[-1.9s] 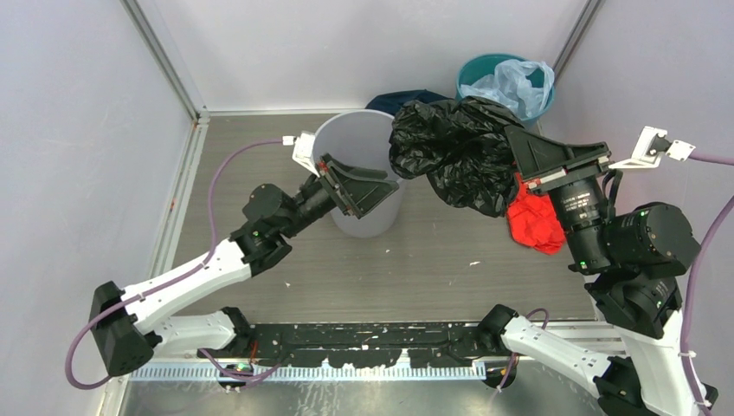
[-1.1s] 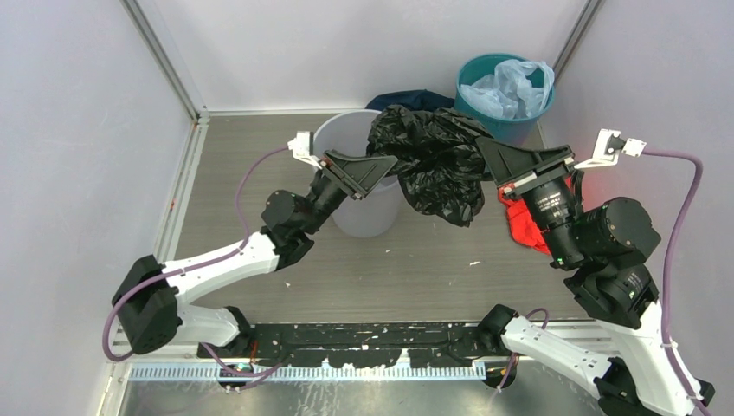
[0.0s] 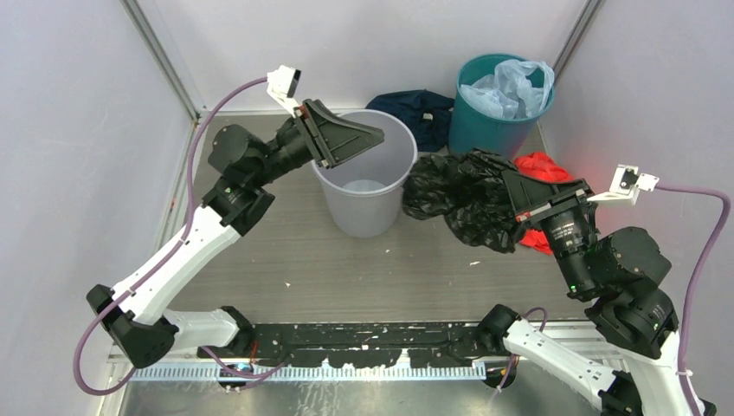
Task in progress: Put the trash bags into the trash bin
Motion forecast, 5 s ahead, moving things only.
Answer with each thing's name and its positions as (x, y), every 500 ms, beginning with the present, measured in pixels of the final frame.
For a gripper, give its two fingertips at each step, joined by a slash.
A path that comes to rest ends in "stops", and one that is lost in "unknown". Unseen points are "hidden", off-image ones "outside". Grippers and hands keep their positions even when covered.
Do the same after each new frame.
black trash bag: (470, 197) (474, 175) (450, 135) (421, 125) (411, 136) (409, 143) (419, 151) (429, 156) (439, 152) (423, 142) (381, 144)
robot's left gripper: (382, 130)/(382, 132) (386, 151)/(388, 151) (380, 162)/(380, 158) (372, 158)/(372, 152) (374, 147)/(371, 140) (378, 144)/(377, 143) (373, 126)/(373, 126) (376, 131)/(375, 131) (364, 103)/(362, 102) (371, 76)/(369, 75) (384, 71)/(381, 70)
robot's right gripper: (502, 168)/(502, 169) (514, 148)/(514, 148) (490, 108)/(490, 109) (457, 95)/(458, 96) (451, 110)/(451, 110) (451, 122)/(451, 123) (480, 149)/(480, 150) (507, 172)/(508, 172) (525, 177)/(529, 179) (533, 177)/(559, 188) (500, 174)/(525, 178)

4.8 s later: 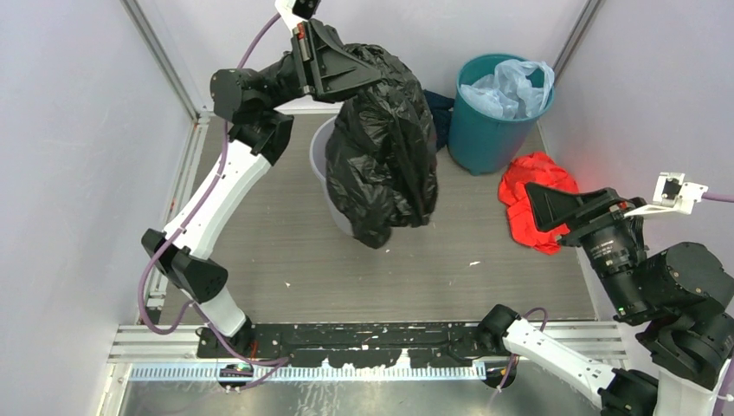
black trash bag: (382, 147) (380, 139) (376, 156) (391, 158) (378, 152) (368, 155) (379, 164) (411, 173) (438, 168) (446, 145) (442, 133)
robot's left gripper: (383, 70)/(381, 69) (384, 84)/(381, 83) (387, 102)/(383, 101) (393, 104)/(390, 103) (397, 103)/(394, 102) (399, 103)/(396, 102) (403, 105)/(401, 103) (383, 100)/(371, 92) (353, 138)/(340, 140) (361, 168)/(355, 168) (364, 170)/(360, 171)
robot's right gripper: (523, 179)/(548, 186) (435, 157)/(459, 156) (400, 146)/(418, 143) (433, 158)/(448, 149) (384, 160)/(404, 149) (375, 172)/(392, 156) (367, 161)/(370, 158) (404, 160)/(404, 160) (438, 124)/(438, 124) (429, 91)/(430, 91) (425, 84)/(425, 84)

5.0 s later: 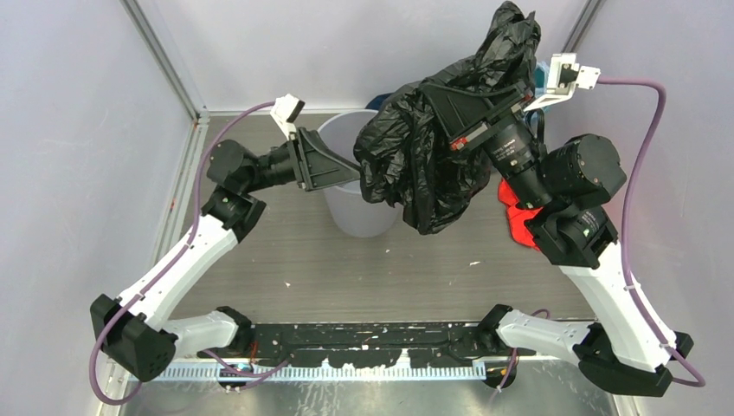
black trash bag: (442, 132) (454, 139) (467, 146) (476, 156) (471, 148) (442, 131) (434, 119) (429, 122) (417, 130) (385, 146) (380, 151)
robot's left gripper: (365, 171)/(361, 172) (375, 175)/(375, 175) (366, 163)/(366, 163) (352, 148)/(352, 148) (361, 168)/(362, 173) (361, 166)/(363, 174) (358, 163)/(365, 171) (361, 159)/(367, 165) (365, 154)/(366, 154) (348, 126)/(348, 127) (356, 122)/(356, 123)
robot's right gripper: (426, 84)/(426, 84) (421, 83)/(422, 83) (462, 106)/(462, 106) (482, 117)/(483, 117) (472, 101)/(472, 101) (426, 85)/(426, 85) (419, 78)/(420, 78) (413, 82)/(413, 82) (403, 107)/(406, 107) (433, 141)/(451, 142) (435, 167)/(453, 163)

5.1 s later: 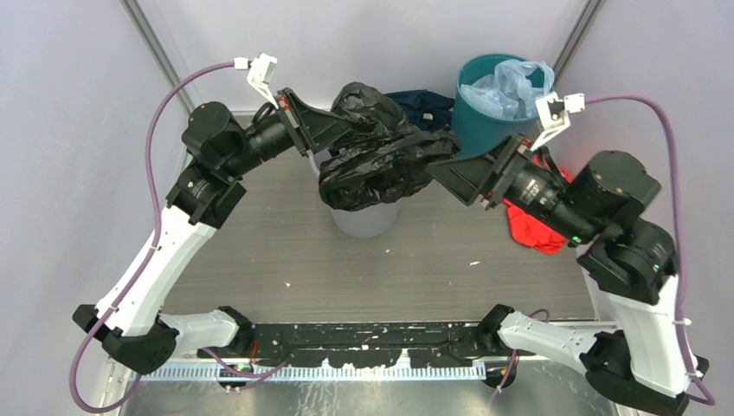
black trash bag: (378, 152) (370, 155) (369, 159) (369, 159) (366, 157) (361, 154) (359, 151) (362, 144) (373, 135) (381, 139) (361, 131)
robot's left gripper: (355, 120)/(355, 120) (356, 123)/(357, 123) (354, 125)/(354, 126) (352, 125)/(352, 125) (351, 124)/(352, 124) (350, 124)/(350, 125) (348, 125)/(348, 125) (340, 104)/(340, 104) (311, 80)/(311, 80) (321, 90)/(321, 91) (320, 52)/(320, 52)
robot's right gripper: (422, 163)/(437, 160) (371, 126)/(382, 136) (359, 115)/(366, 129) (370, 124)/(376, 136) (369, 134)/(373, 147) (356, 129)/(358, 143) (349, 137)/(349, 139) (383, 163)/(384, 164) (458, 193)/(459, 193) (520, 177)/(522, 178) (485, 174)/(499, 172)

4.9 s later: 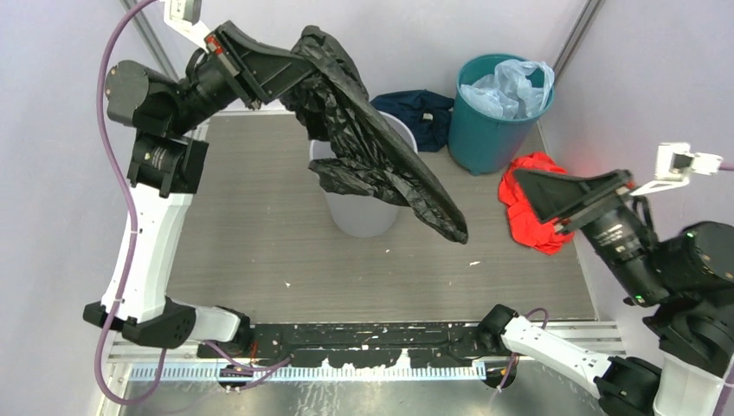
black trash bag: (362, 136) (353, 103) (351, 92) (334, 77) (335, 76) (335, 81) (337, 86) (353, 80) (341, 91) (338, 82) (335, 74)
robot's left gripper: (317, 58)/(317, 59) (329, 39)/(329, 39) (331, 42)/(331, 42) (328, 51)/(328, 51) (325, 55)/(325, 55) (325, 54)/(325, 54) (321, 35)/(321, 35) (287, 4)/(287, 3) (295, 9)/(294, 9) outside outside
robot's right gripper: (509, 165)/(523, 166) (395, 191)/(399, 191) (361, 138)/(372, 152) (354, 128)/(366, 142) (357, 115)/(363, 128) (359, 104)/(362, 118) (356, 114)/(358, 118) (433, 137)/(435, 138) (466, 145)/(471, 145) (368, 147)/(375, 158) (349, 139)/(360, 152)

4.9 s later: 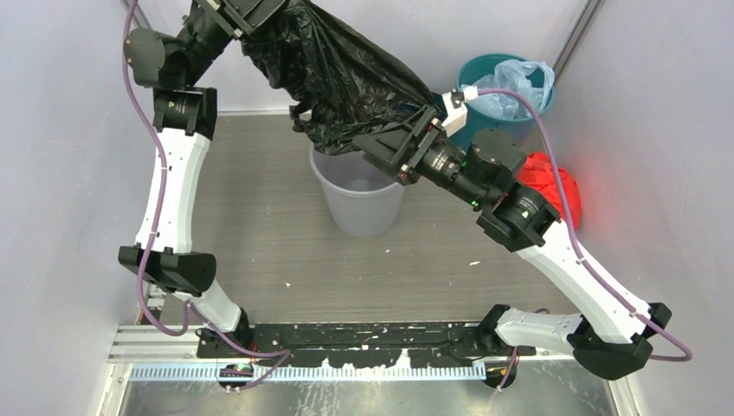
black trash bag: (335, 75) (335, 69) (328, 68) (327, 70) (336, 75) (383, 77) (437, 92) (466, 113) (471, 101) (431, 95) (411, 101)
robot's left gripper: outside outside (265, 0)/(264, 0) (267, 3)/(267, 3) (273, 16)/(273, 16) (273, 16)/(272, 16) (300, 42)/(299, 42) (309, 66)/(307, 65) (307, 79)/(305, 78) (306, 100)/(306, 100) (306, 110)/(306, 110)
robot's right gripper: (354, 140)/(363, 153) (307, 155)/(331, 162) (309, 142)/(337, 147) (297, 137)/(322, 139) (329, 124)/(350, 125) (388, 117)/(390, 118) (441, 115)/(442, 115) (486, 106)/(486, 106) (467, 87)/(467, 86) (394, 85)/(395, 85) (384, 102)/(385, 101)

